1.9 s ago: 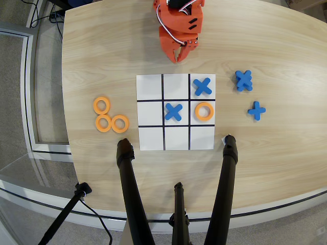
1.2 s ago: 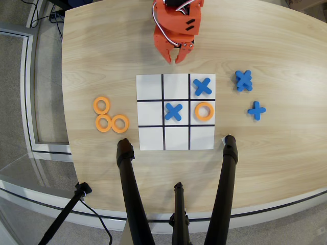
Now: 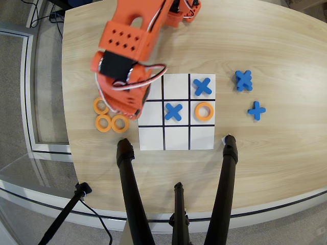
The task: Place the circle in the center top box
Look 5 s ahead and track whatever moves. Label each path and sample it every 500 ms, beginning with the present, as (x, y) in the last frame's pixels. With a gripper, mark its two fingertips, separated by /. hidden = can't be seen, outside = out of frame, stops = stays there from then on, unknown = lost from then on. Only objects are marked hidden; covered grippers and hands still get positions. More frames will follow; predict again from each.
gripper: (128, 107)/(136, 112) (123, 122)/(131, 128) (125, 123)/(133, 129) (126, 123)/(133, 129) (126, 122)/(134, 128) (126, 121)/(134, 127) (125, 119)/(132, 125) (125, 114)/(133, 120) (127, 107)/(136, 113) (129, 102)/(137, 107) (131, 100)/(132, 101)

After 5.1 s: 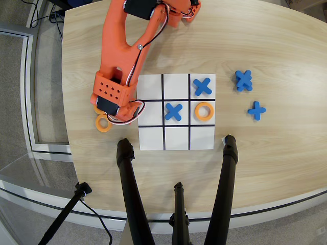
gripper: (131, 100)/(132, 101) (131, 99)/(133, 100) (135, 108)/(137, 109) (170, 133)/(172, 134) (181, 137)/(182, 138) (181, 137)/(183, 139) (182, 139)/(183, 140) (184, 139)/(186, 140) (183, 139)/(185, 140) (183, 139)/(187, 141) (180, 139)/(184, 142)

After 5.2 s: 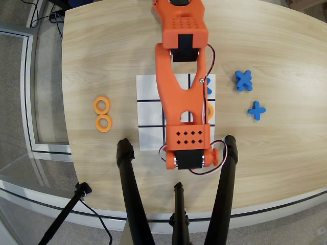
gripper: (180, 142)/(184, 145) (179, 135)/(184, 138) (165, 108)/(171, 110) (156, 83)/(161, 85) (146, 73)/(150, 75) (136, 63)/(140, 66) (129, 24)/(131, 28) (128, 12)/(128, 16) stops

